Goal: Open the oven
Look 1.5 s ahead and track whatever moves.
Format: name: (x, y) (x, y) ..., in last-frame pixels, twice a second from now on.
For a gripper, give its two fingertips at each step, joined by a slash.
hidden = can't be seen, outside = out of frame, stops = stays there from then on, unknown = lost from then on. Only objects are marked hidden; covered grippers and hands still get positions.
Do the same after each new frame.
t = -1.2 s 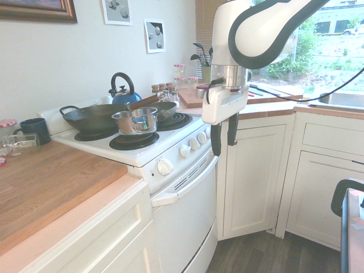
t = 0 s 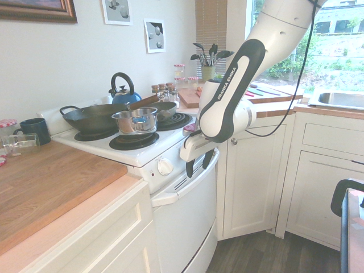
white oven door: (185, 215) (185, 215) (188, 216) (205, 218)
robot gripper: (190, 177)/(204, 169) (184, 185)/(198, 176) (198, 185)/(209, 175) (262, 196)/(268, 184)

